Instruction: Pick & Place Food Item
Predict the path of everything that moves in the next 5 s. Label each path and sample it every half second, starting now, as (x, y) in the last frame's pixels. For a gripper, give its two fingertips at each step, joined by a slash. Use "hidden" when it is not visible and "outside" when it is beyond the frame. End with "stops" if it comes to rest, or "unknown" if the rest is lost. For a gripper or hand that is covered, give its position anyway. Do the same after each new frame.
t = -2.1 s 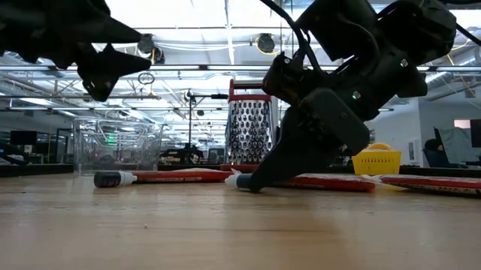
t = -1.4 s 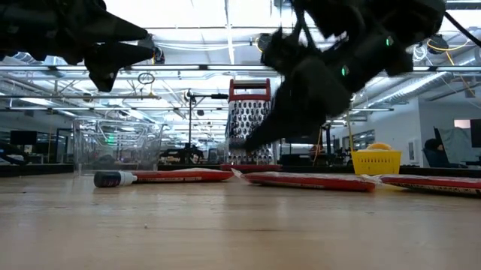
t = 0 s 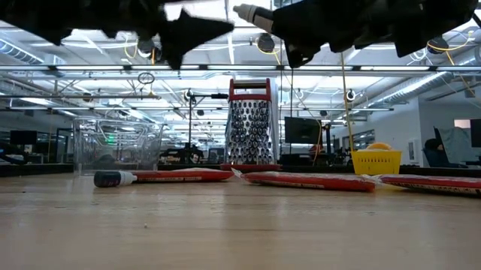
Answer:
small dark bottle with white cap: (259, 16) (262, 9) (264, 4) (263, 7) (264, 11) hidden hidden hidden hidden hidden hidden
robot's left gripper: (234, 25)/outside (252, 25)/outside (253, 17)/outside (252, 9)/outside (246, 0)/outside outside outside outside outside outside outside
robot's right gripper: (275, 22)/(270, 28) outside/(273, 5) (278, 1)/(273, 7) (277, 4)/(272, 10) (278, 9)/(269, 20) (281, 13)/(271, 29) stops

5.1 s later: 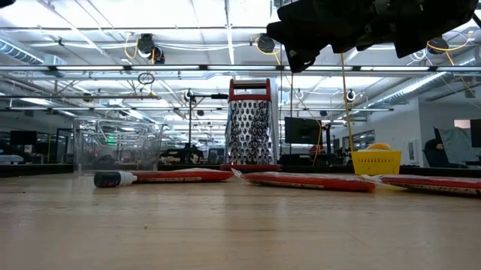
small dark bottle with white cap: (114, 179) (114, 179) (114, 179) (114, 179) (117, 178) (128, 178) (195, 112) hidden hidden hidden hidden
robot's left gripper: outside (122, 15)/outside (108, 155)/(119, 148) (100, 190)/(116, 188) (104, 191)/(112, 192) (121, 184)/(123, 184) (190, 122)/(192, 118) (215, 93)/(217, 88) (141, 4)/outside outside outside
robot's right gripper: (281, 16)/(271, 30) (281, 16)/(271, 29) (282, 17)/(271, 30) (281, 17)/(271, 30) (281, 17)/(271, 30) (281, 17)/(271, 30) (280, 52)/(271, 58) (259, 74)/(253, 79) (256, 86)/(250, 91) (257, 92)/(251, 96) (257, 92)/(251, 96)

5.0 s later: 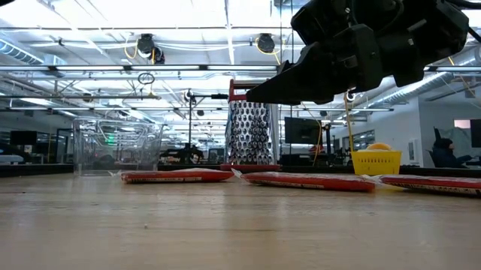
red food packet: (440, 184) (440, 184) (440, 184) (440, 184) (440, 184) (439, 184) (436, 183) (424, 152) (387, 96) (349, 84) (330, 95)
robot's left gripper: outside outside outside (186, 27)/(184, 7) (215, 89)/(219, 77) (217, 95)/(221, 84) (217, 96)/(221, 84) (217, 95)/(221, 84) (229, 72)/(233, 59) (244, 31)/(246, 10) (284, 38)/(294, 7)
robot's right gripper: (257, 92)/(251, 96) (259, 76)/(253, 82) (394, 44)/(372, 67) outside outside outside outside outside (433, 29)/(433, 29) (372, 29)/(372, 29) (350, 32)/(350, 32)

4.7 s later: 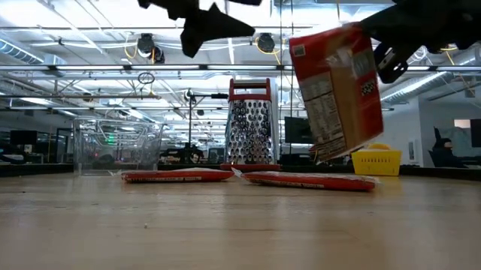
red food packet: (337, 92) (326, 97) (328, 91) (331, 93) (343, 91) (342, 68) (343, 64) (342, 61) (341, 60) (342, 57) (301, 45)
robot's left gripper: (254, 31)/(260, 3) (291, 56)/(302, 34) (290, 56)/(297, 44) (291, 54)/(297, 44) outside outside (294, 5)/outside (278, 12)/outside (292, 15)/outside (300, 11)/outside (301, 0)/(301, 0)
robot's right gripper: (360, 29)/(360, 29) (349, 32)/(349, 32) (352, 21)/(352, 21) (350, 24)/(350, 24) (347, 20)/(346, 21) outside outside outside outside stops

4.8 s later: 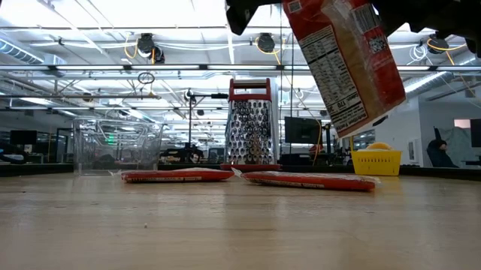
red food packet: (344, 56) (236, 29) (165, 39) (131, 66) (104, 98) (114, 96) (108, 99) (112, 124) (118, 145) (120, 154) (118, 165)
clear plastic bin: (118, 146) (118, 146) (118, 146) (118, 146) (118, 146) (109, 146) stops
robot's left gripper: outside outside outside (127, 20)/(127, 20) (103, 61)/(103, 61) (105, 68)/(105, 68) (103, 63)/(103, 63) (106, 88)/(106, 88) (113, 123)/(115, 123) (116, 131)/(129, 131) (154, 89)/(169, 80)
robot's right gripper: outside outside outside outside outside outside outside/(339, 2) outside/(339, 3) outside/(339, 3) outside/(340, 5) (344, 5)/(340, 12)

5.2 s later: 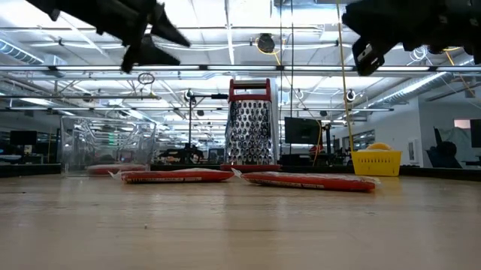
red food packet: (308, 181) (308, 181) (307, 181) (302, 178) (303, 178) (303, 178) (304, 177) (304, 134) (304, 91) (303, 55) (299, 52)
robot's left gripper: (180, 64)/(190, 47) (210, 83)/(219, 64) (222, 103)/(233, 84) (223, 101)/(234, 82) (223, 100)/(234, 80) (223, 100)/(234, 80) (223, 100)/(234, 80) (222, 102)/(233, 83) (235, 59)/(235, 31) (230, 23)/outside (261, 5)/outside
robot's right gripper: (345, 11)/(341, 17) (358, 117)/(343, 126) (371, 187)/(356, 176) (341, 155)/(341, 148) (308, 147)/(302, 141) (287, 175)/(283, 164) (289, 178)/(288, 175) (284, 115)/(284, 115) (308, 11)/(308, 11) outside outside

